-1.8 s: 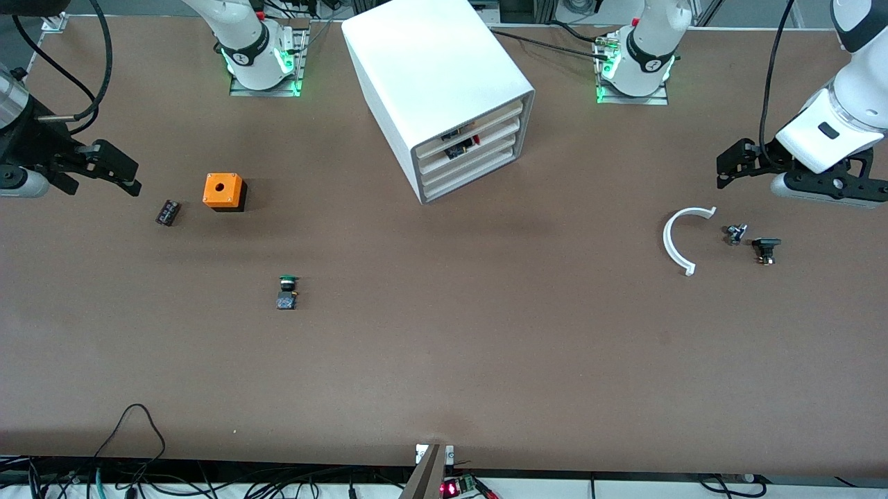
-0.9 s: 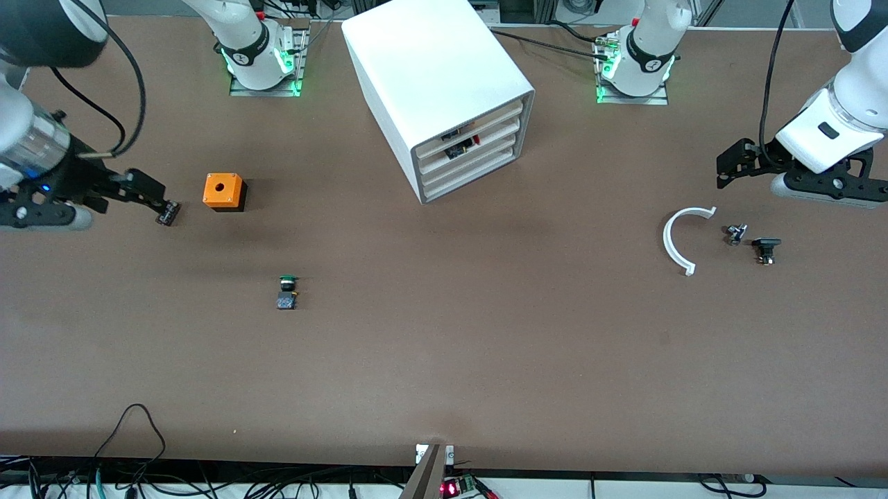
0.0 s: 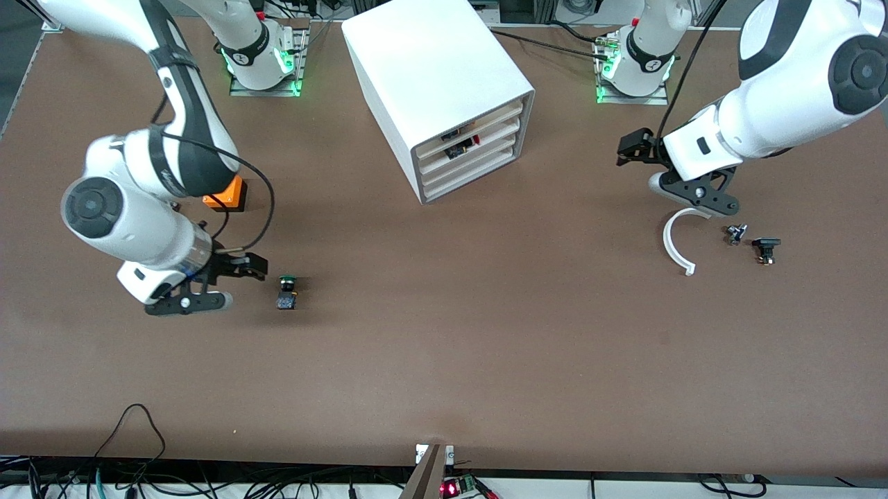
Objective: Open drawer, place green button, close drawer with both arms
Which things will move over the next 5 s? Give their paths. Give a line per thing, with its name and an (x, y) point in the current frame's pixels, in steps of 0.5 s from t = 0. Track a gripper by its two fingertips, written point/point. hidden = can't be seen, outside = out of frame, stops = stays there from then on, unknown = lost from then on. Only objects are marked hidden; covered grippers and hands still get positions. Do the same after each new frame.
green push button: (287, 291) (287, 291) (287, 291) (287, 291) (287, 293) (290, 294) (295, 286) (322, 287) (368, 279) (418, 255) (467, 230)
white bottom drawer: (454, 146) (454, 146) (454, 146) (454, 146) (454, 146) (454, 146) (454, 146) (454, 146) (460, 155) (468, 167) (477, 179)
robot's left gripper: (621, 162)/(665, 179) (566, 160)/(594, 184) (536, 156)/(552, 181) (515, 157)/(523, 173) (499, 158)/(504, 173) (489, 153)/(491, 166) (484, 145)/(486, 156) (484, 147)/(484, 150) (493, 166)/(493, 169) (506, 194)/(506, 197) (509, 200)/(510, 206)
robot's right gripper: (214, 280)/(259, 276) (250, 303)/(289, 299) (264, 300)/(300, 297) (273, 301)/(295, 298) (277, 301)/(292, 300) (280, 303)/(295, 304) (281, 294)/(298, 298) (306, 290)/(322, 299) (349, 280)/(363, 292) (428, 245)/(440, 258) (464, 221)/(474, 234)

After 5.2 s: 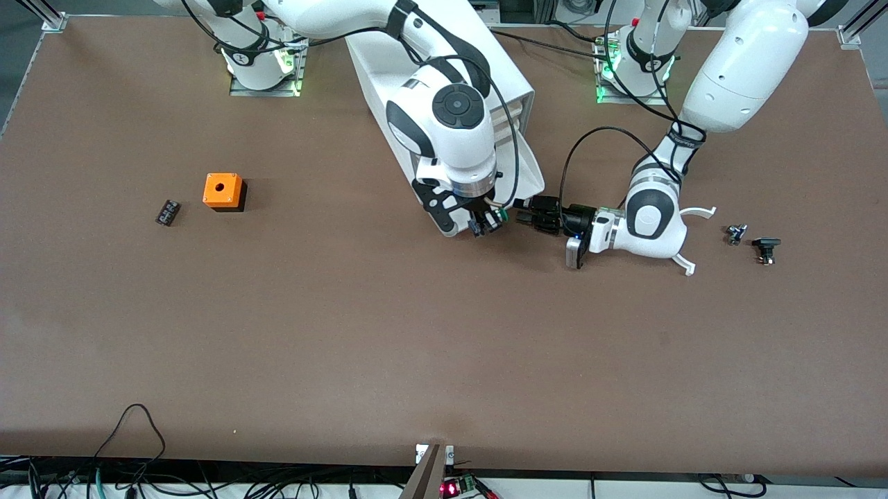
green push button: (488, 219) (490, 212) (491, 205) (491, 204) (491, 204) (491, 204) (491, 203) (486, 195) (470, 167) (466, 161) (465, 159)
white bottom drawer: (480, 184) (480, 184) (480, 184) (480, 184) (480, 184) (480, 184) (479, 183) (473, 175) (457, 150) stops
robot's left gripper: (513, 204)/(516, 216) (531, 204)/(539, 218) (580, 203)/(598, 216) (601, 218)/(633, 227) (564, 237)/(602, 231) (521, 240)/(555, 229) (500, 231)/(534, 219) (483, 214)/(516, 202) (463, 185)/(497, 176) (458, 175)/(492, 167) (464, 186)/(498, 177)
robot's right gripper: (475, 217)/(485, 230) (479, 204)/(488, 217) (480, 195)/(492, 213) (452, 223)/(473, 255) (379, 269)/(407, 297) (316, 279)/(350, 296) (229, 292)/(266, 298) (169, 277)/(212, 279) (114, 226)/(164, 228) (101, 193)/(152, 195) (87, 191)/(141, 192)

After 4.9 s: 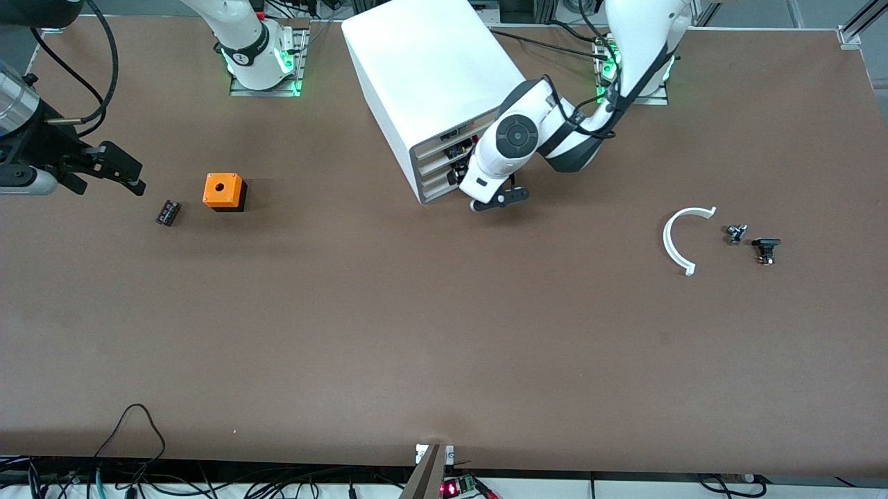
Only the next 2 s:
robot's left gripper: (458, 181)/(492, 172) (506, 205)/(546, 199) (579, 212)/(626, 218) (672, 212)/(723, 225) (728, 190)/(785, 196)

